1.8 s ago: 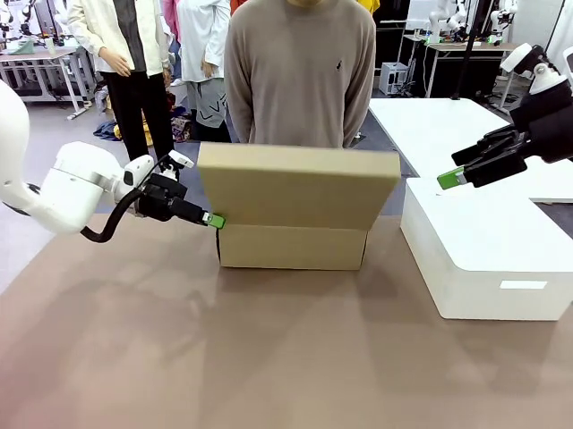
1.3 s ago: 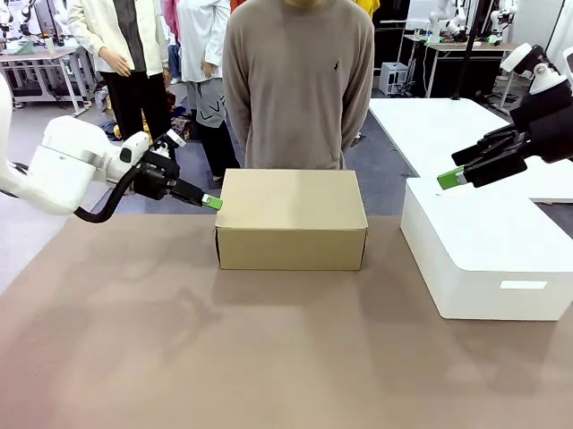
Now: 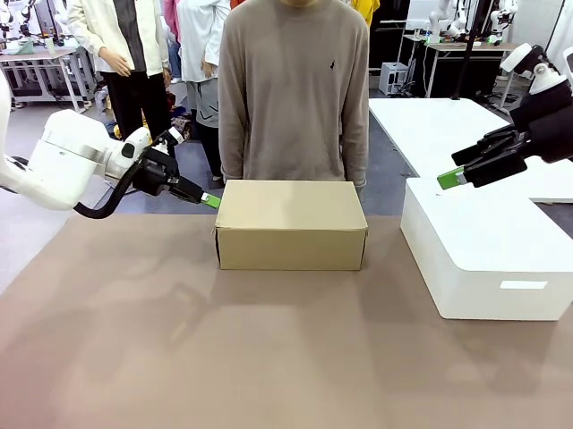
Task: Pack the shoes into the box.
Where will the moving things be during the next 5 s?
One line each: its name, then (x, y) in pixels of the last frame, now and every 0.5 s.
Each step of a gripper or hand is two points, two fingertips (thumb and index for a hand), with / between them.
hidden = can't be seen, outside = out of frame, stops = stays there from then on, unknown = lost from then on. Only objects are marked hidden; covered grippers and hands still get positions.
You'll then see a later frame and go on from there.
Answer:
robot's left gripper: (219, 203)/(219, 203) (214, 205)/(214, 205) (178, 201)/(178, 197) (146, 210)/(144, 198) (139, 218)/(137, 201) stops
robot's right gripper: (455, 160)/(441, 182) (456, 160)/(442, 181) (443, 133)/(426, 156) (408, 112)/(387, 137) (370, 128)/(350, 153) (369, 127)/(349, 151) (353, 136)/(338, 149) (322, 150)/(319, 152) (312, 174)/(312, 174) (309, 183)/(309, 183) (310, 195)/(309, 195)

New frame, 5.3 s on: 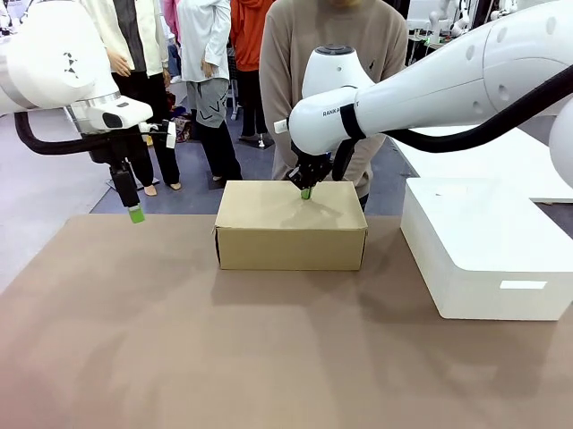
brown cardboard shoebox with hinged lid: (291, 225) (291, 225) (291, 225) (291, 225) (291, 225) (291, 225) (313, 158) (396, 77) hidden hidden hidden
hand on the left: outside outside outside outside outside (220, 198)/(216, 224) (243, 128)/(244, 157) (329, 59)/(358, 83) outside outside outside
hand on the right: outside outside outside outside outside (364, 202)/(369, 228) (368, 150)/(370, 182) outside outside outside outside
robot's right gripper: (309, 194)/(308, 194) (303, 171)/(303, 171) (310, 173)/(310, 173) (344, 183)/(339, 187) (388, 207)/(368, 225) (404, 231)/(376, 260) (405, 238)/(377, 267) stops

